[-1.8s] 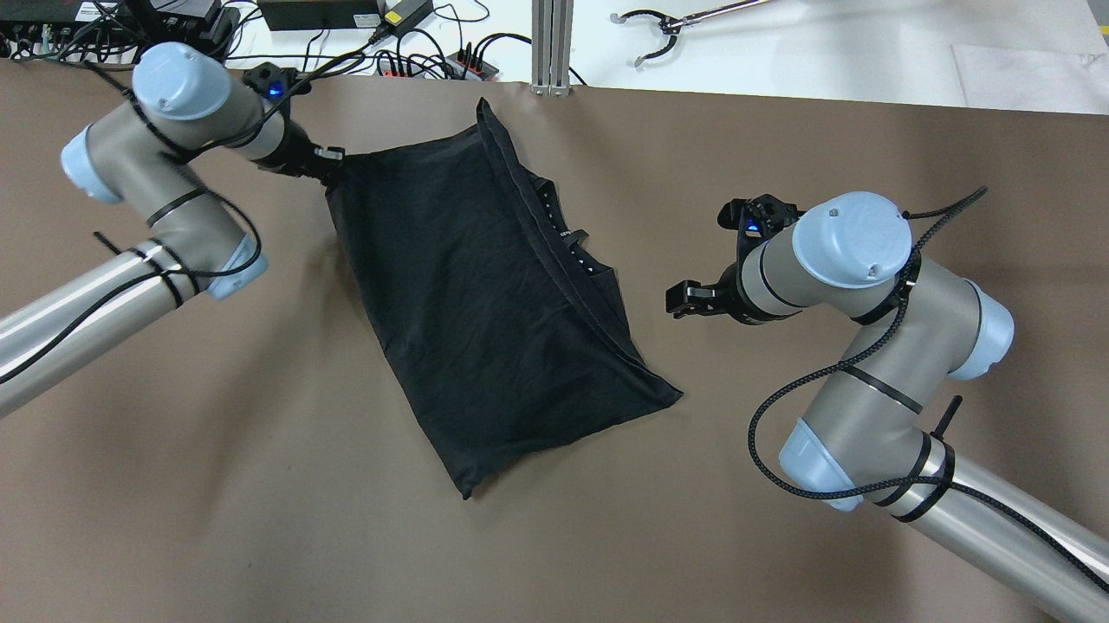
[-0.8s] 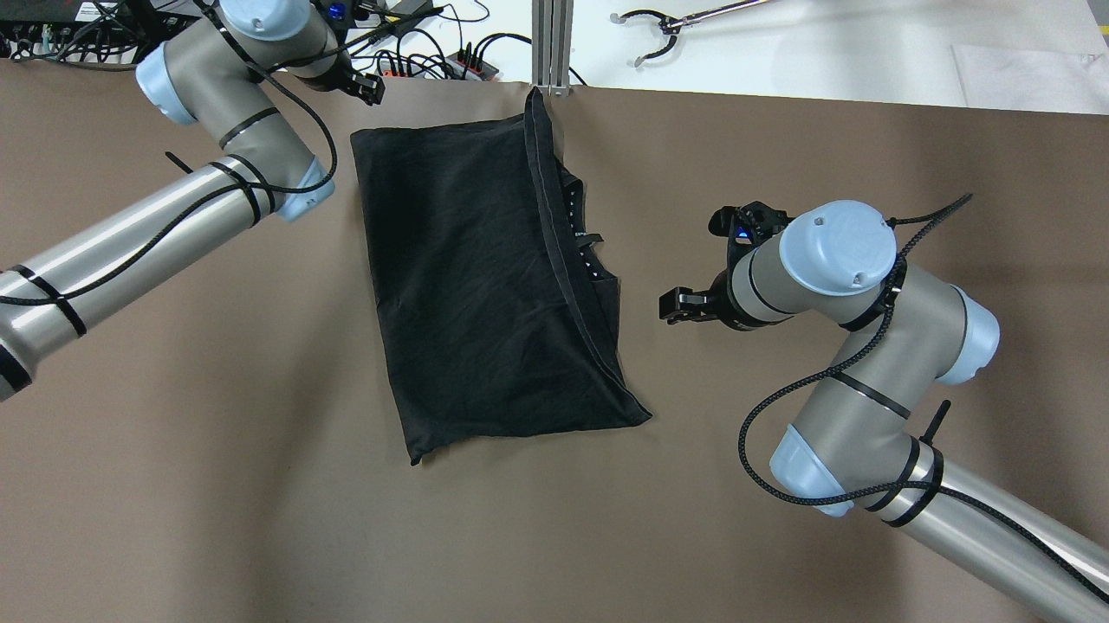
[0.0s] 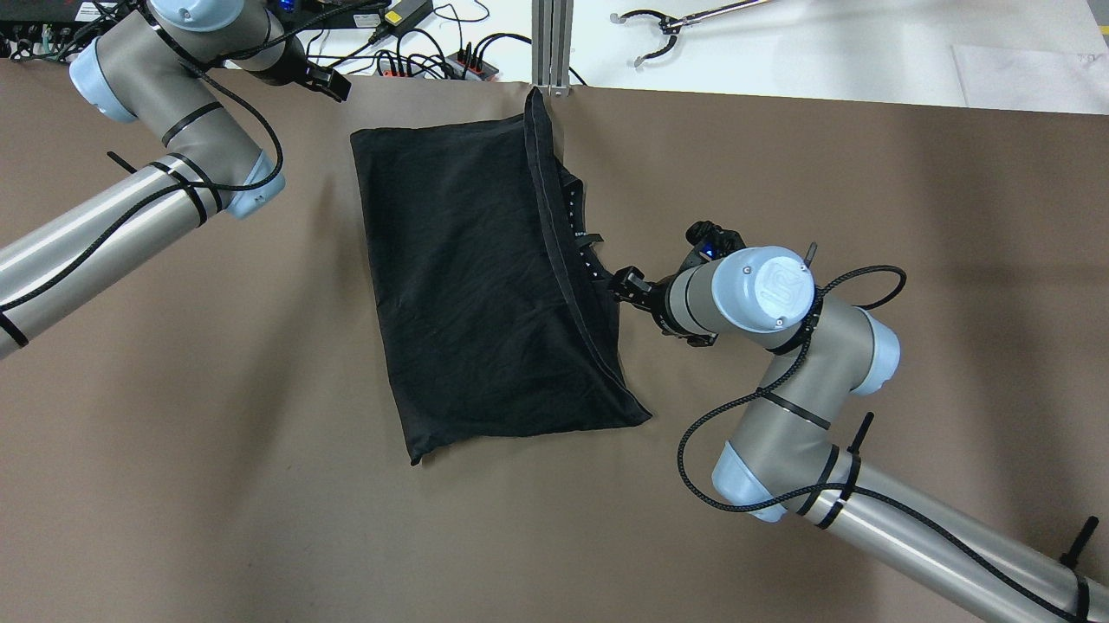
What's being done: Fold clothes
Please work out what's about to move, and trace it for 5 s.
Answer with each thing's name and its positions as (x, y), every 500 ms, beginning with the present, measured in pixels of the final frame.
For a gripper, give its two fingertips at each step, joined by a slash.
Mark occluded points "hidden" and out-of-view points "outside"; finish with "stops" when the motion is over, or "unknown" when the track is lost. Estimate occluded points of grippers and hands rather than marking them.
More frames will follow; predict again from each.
black t-shirt: (490, 284) (490, 284) (490, 284) (490, 284) (506, 310) (525, 342) stops
robot's left gripper: (287, 77)/(339, 96) (286, 79)/(339, 98) (286, 80)/(338, 98) (287, 81)/(339, 99) (286, 82)/(338, 99) (285, 85)/(337, 103) (282, 90)/(334, 107) (286, 94)/(338, 110) (287, 97)/(339, 113) stops
robot's right gripper: (601, 290)/(642, 323) (592, 308)/(627, 336) (595, 325)/(613, 339) (599, 334)/(601, 336) (615, 384)/(617, 385) (633, 419)/(634, 420) (634, 411)/(642, 415) (609, 389)/(661, 410) (601, 412)/(663, 423) (588, 392)/(649, 396) (599, 353)/(657, 355)

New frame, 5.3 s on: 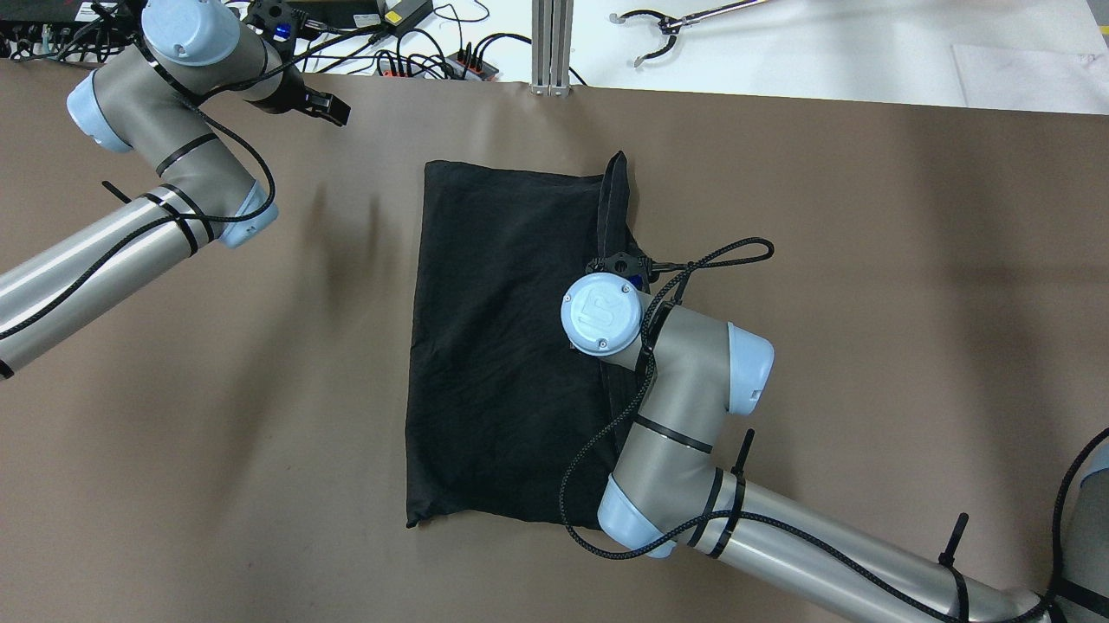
robot's right gripper: (613, 338)/(671, 339) (671, 327)/(730, 323) (673, 335)/(734, 330) (611, 402)/(672, 390) (611, 452)/(668, 436) (610, 465)/(665, 448) (622, 461)/(653, 452) (622, 459)/(643, 452) (624, 458)/(642, 453) (629, 458)/(641, 455) (669, 465)/(669, 465)

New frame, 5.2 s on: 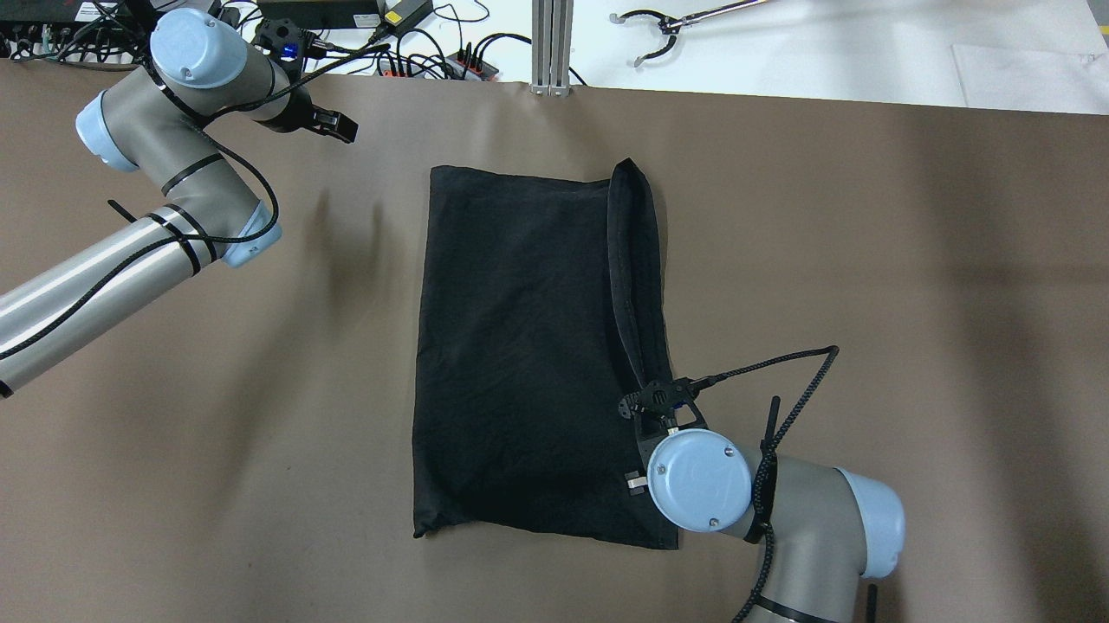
robot's right gripper: (683, 475)/(684, 474) (663, 467)/(698, 458) (625, 421)/(685, 407) (638, 393)/(696, 380) (662, 379)/(719, 365) (693, 363)/(750, 349) (648, 321)/(706, 310) (627, 315)/(683, 305) (631, 325)/(686, 315) (652, 305)/(707, 295) (698, 290)/(753, 279)

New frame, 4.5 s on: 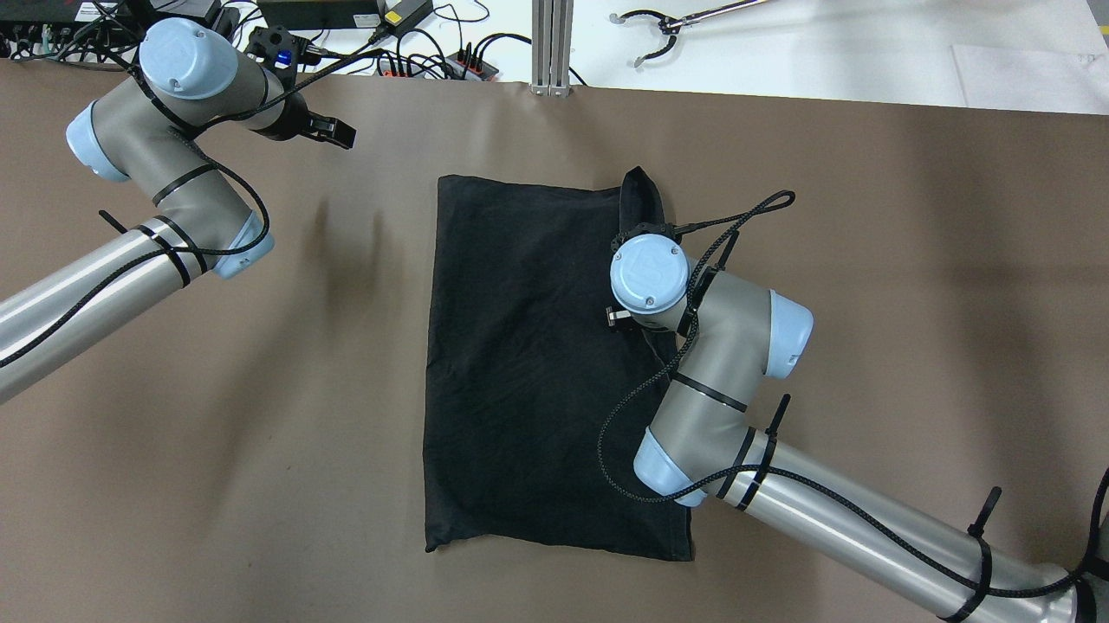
robot's left gripper: (296, 129)/(348, 142) (297, 128)/(349, 141) (298, 128)/(350, 141) (298, 129)/(349, 142) (298, 129)/(350, 142) (307, 135)/(359, 144) (335, 226)/(387, 216) (339, 377)/(389, 352) (378, 500)/(428, 474) (423, 531)/(472, 505) (431, 531)/(476, 506)
robot's right gripper: (653, 305)/(708, 294) (698, 290)/(753, 279) (639, 258)/(695, 251) (626, 252)/(680, 246) (667, 243)/(721, 234) (669, 224)/(725, 218) (638, 270)/(698, 285) (590, 352)/(641, 386) (578, 383)/(621, 424) (584, 386)/(626, 427) (590, 389)/(633, 431)

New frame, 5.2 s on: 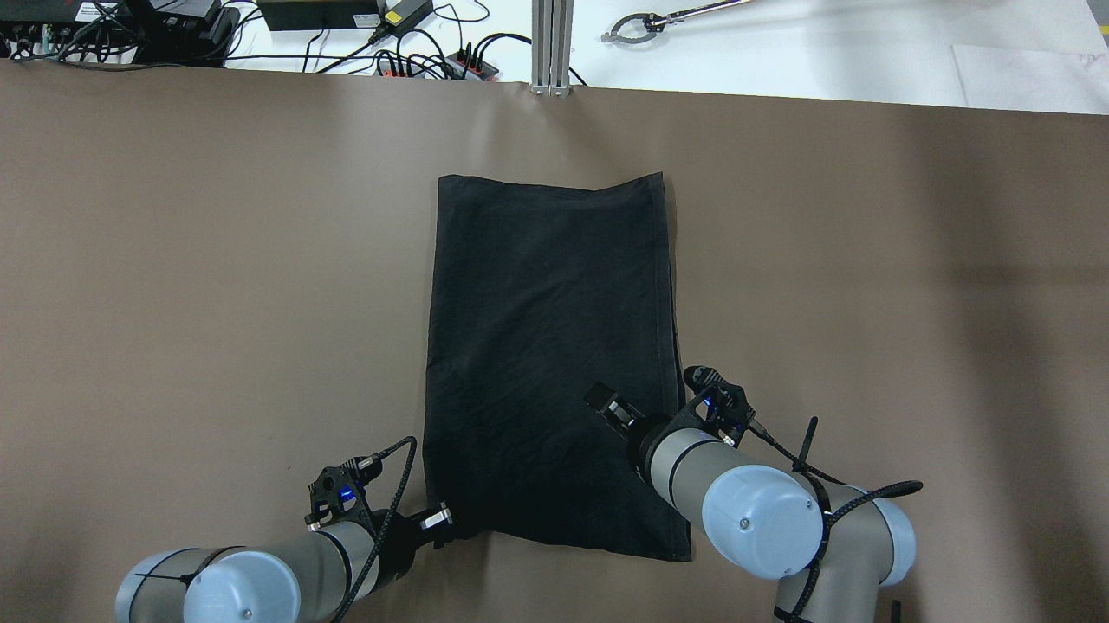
black t-shirt: (554, 367) (554, 367) (554, 367) (554, 367) (553, 364) (549, 360) (545, 369) (536, 404) (542, 362) (539, 345) (536, 327)
robot's left gripper: (445, 522)/(467, 509) (455, 515)/(457, 514) (456, 515)/(458, 513) (456, 513)/(458, 512) (453, 511)/(455, 510) (452, 507)/(454, 506) (429, 510)/(431, 509) (412, 456)/(414, 454) (429, 309)/(432, 308) (446, 226)/(448, 225) (447, 187)/(462, 181)
robot's right gripper: (597, 399)/(640, 439) (610, 451)/(654, 491) (612, 478)/(657, 518) (608, 469)/(646, 506) (608, 469)/(626, 489) (609, 472)/(611, 475) (599, 503)/(602, 506) (613, 496)/(616, 499) (613, 356)/(616, 359) (612, 298)/(615, 300) (601, 231)/(631, 254)

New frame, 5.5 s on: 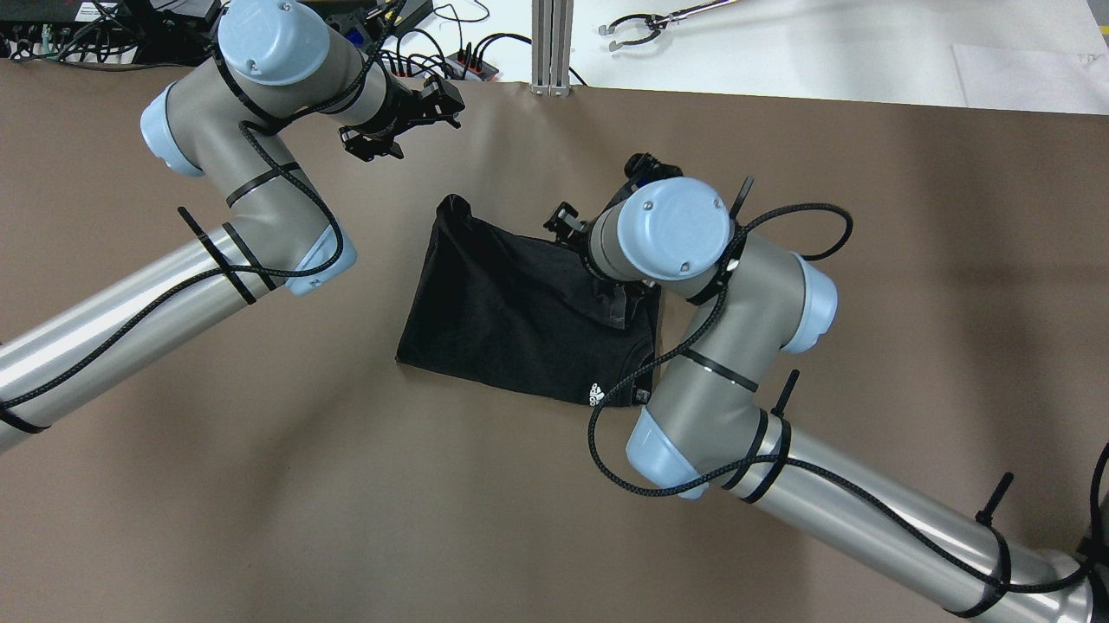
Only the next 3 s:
metal reacher claw tool: (671, 19) (673, 19) (687, 17) (733, 15) (743, 14) (753, 13) (762, 12)
robot's left gripper: (406, 151)/(457, 123) (396, 154)/(448, 126) (393, 157)/(444, 130) (387, 160)/(438, 133) (324, 156)/(376, 135) (39, 112)/(106, 122) outside
robot's right gripper: (565, 233)/(612, 270) (566, 324)/(578, 331) (594, 313)/(594, 313) (633, 194)/(634, 194) (675, 168)/(687, 172) (868, 230)/(935, 214) outside

